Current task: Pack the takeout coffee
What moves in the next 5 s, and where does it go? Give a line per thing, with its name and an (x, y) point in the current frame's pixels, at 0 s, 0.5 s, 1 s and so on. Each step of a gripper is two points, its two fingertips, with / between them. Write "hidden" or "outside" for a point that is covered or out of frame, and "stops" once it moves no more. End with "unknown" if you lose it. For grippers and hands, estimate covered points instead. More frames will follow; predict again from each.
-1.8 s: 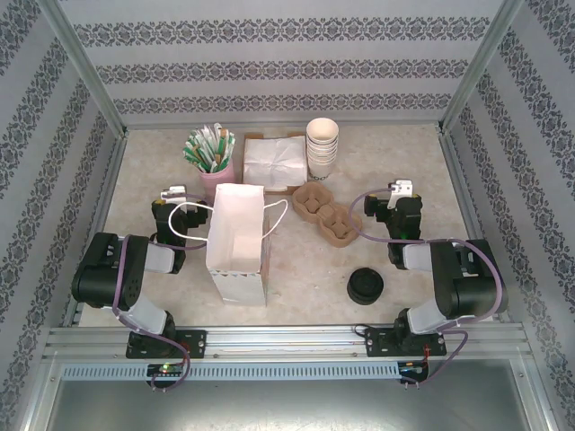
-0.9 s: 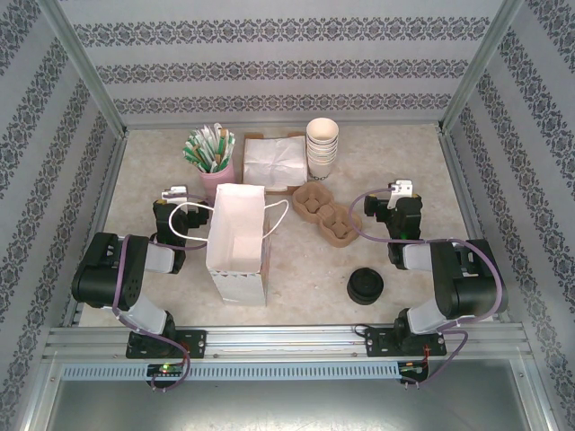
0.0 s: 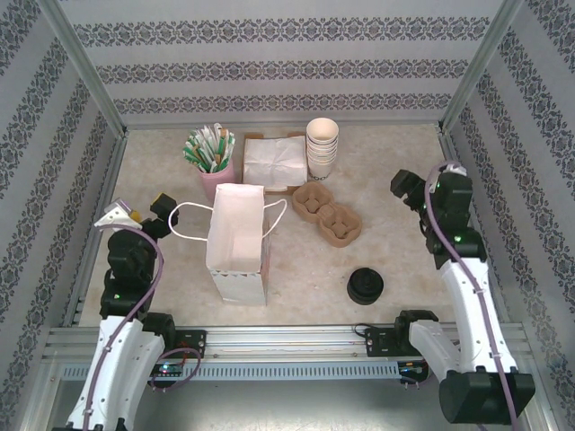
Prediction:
black paper coffee cup: (322, 138) (322, 138) (322, 138) (322, 138) (322, 138) (320, 138) (321, 133) (330, 102) (340, 180) (318, 244) (310, 258)
robot's left gripper: (138, 211)/(163, 194) (145, 211)/(166, 196) (166, 211)/(179, 203) (173, 210)/(186, 203) (170, 208)/(183, 203) (169, 208)/(181, 203) (167, 207)/(179, 202) (163, 206)/(175, 201) (145, 218)/(157, 211) (148, 236)/(157, 228) (167, 254)/(176, 243)
robot's right gripper: (401, 176)/(427, 192) (367, 148)/(386, 158) (337, 133)/(350, 138) (333, 130)/(342, 135) (334, 130)/(340, 134) (336, 131)/(339, 132) (338, 126)/(339, 126) (350, 93)/(351, 93) (366, 176)/(367, 176) (334, 245)/(335, 245) (326, 251)/(327, 251)

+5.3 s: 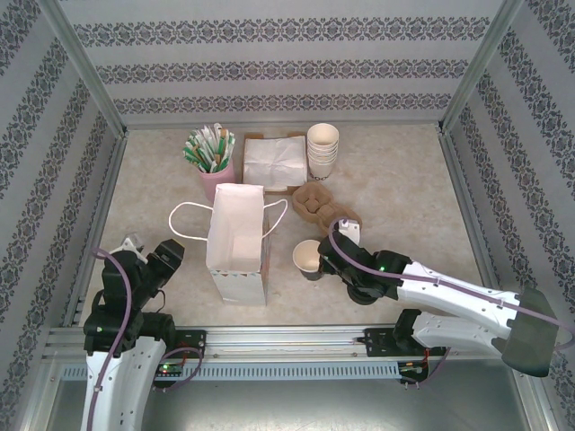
black plastic lid: (366, 283) (366, 283) (366, 283) (366, 283) (366, 283) (366, 283) (366, 283) (367, 271) (364, 279) stops
robot's right gripper: (325, 252)/(328, 252) (338, 243)/(361, 247) (356, 268)/(383, 274) (355, 276)/(383, 280) (353, 278)/(382, 281) (354, 280)/(382, 283) (356, 280)/(381, 282) (358, 270)/(383, 273) (355, 276)/(380, 278) stops

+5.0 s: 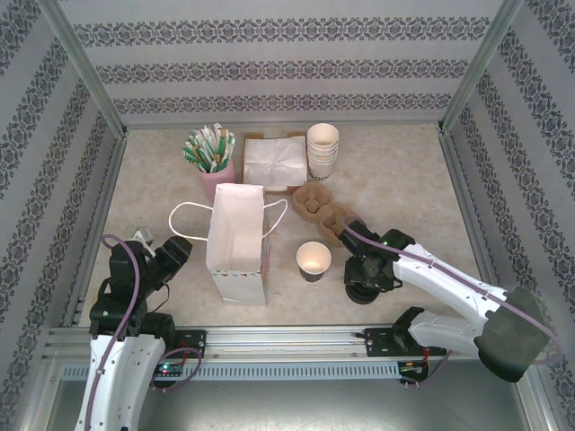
black plastic lid: (363, 282) (355, 264) (330, 256) (315, 257) (314, 257) (314, 257) (314, 257) (314, 257) (314, 257) (314, 258) (316, 262)
robot's right gripper: (354, 278)/(378, 282) (352, 262)/(377, 265) (315, 258)/(339, 251) (306, 262)/(330, 253) (304, 262)/(328, 253) (302, 259)/(326, 251) (303, 260)/(327, 252) (303, 261)/(325, 255) (303, 262)/(325, 256) (303, 262)/(325, 255) (307, 263)/(325, 251)

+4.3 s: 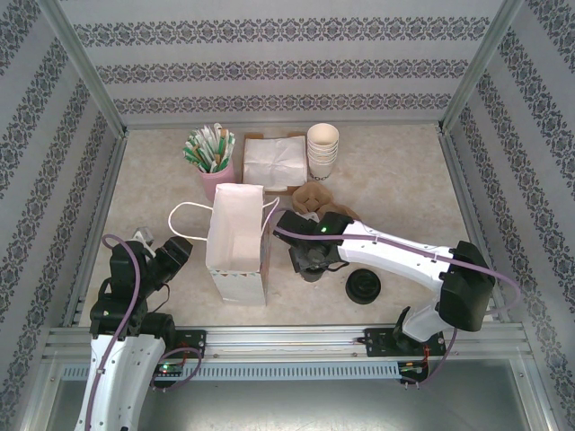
black plastic lid: (314, 257) (315, 260) (317, 264) stops
robot's right gripper: (303, 263)/(325, 256) (305, 262)/(324, 252) (310, 273)/(327, 256) (314, 276)/(330, 255) (313, 273)/(331, 252) (310, 260)/(340, 255) (308, 264)/(340, 266) (307, 263)/(338, 265) stops

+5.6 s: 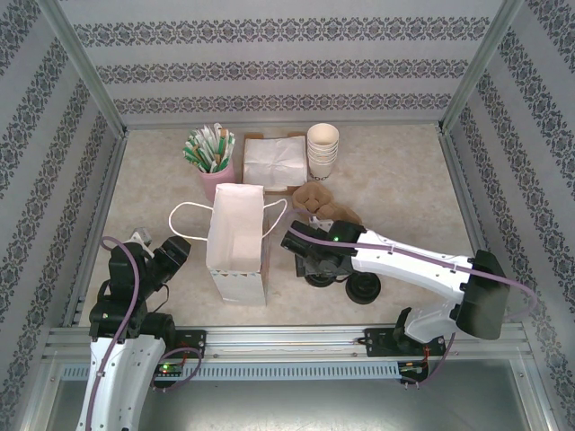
black plastic lid: (321, 270) (319, 260) stops
brown pulp cup carrier: (327, 214) (327, 214) (327, 214) (327, 214) (327, 214) (327, 214) (328, 212) (329, 209) (330, 207) (336, 189) (344, 167)
white paper bag with handles: (238, 242) (238, 242) (238, 242) (238, 242) (238, 242) (238, 242) (239, 243) (240, 244) (241, 244) (249, 245) (266, 243)
robot's left gripper: (178, 252)/(187, 241) (178, 252)/(187, 241) (179, 252)/(188, 242) (196, 256)/(204, 247) (199, 260)/(208, 251) (202, 268)/(211, 259) (204, 272)/(213, 263) (206, 274)/(215, 266) (212, 286)/(221, 278) (223, 296)/(232, 289) (242, 290)/(252, 284)
robot's right gripper: (307, 265)/(336, 263) (307, 262)/(337, 260) (325, 231)/(354, 226) (326, 212)/(342, 205) (321, 213)/(335, 204) (320, 214)/(333, 205) (320, 214)/(333, 205) (321, 213)/(331, 206) (323, 206)/(333, 199) (329, 185)/(341, 180) (340, 166)/(355, 162)

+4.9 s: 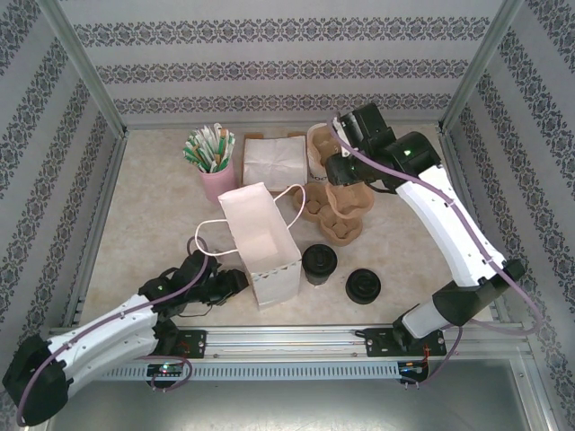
black paper coffee cup: (319, 266) (326, 262) (331, 259) stops
black plastic lid: (319, 260) (327, 256) (332, 253) stops
brown pulp cup carrier: (341, 171) (355, 151) (309, 171) (279, 187) (273, 203) (278, 220) (274, 220) (274, 220) (273, 221) stops
white paper bag with handles: (262, 243) (279, 241) stops
robot's left gripper: (239, 290)/(248, 283) (256, 287)/(267, 282) (261, 282)/(271, 278) (236, 275)/(251, 272) (198, 244)/(217, 245) (190, 222)/(213, 221) (206, 205)/(229, 205) (206, 202)/(230, 202) stops
robot's right gripper: (334, 171)/(348, 167) (343, 154)/(360, 149) (302, 169)/(317, 162) (272, 191)/(287, 182) (267, 206)/(281, 198) (270, 221)/(284, 214) (266, 220)/(280, 213) (264, 216)/(277, 209) (264, 219)/(276, 212) (264, 219)/(276, 212) (267, 226)/(278, 218)

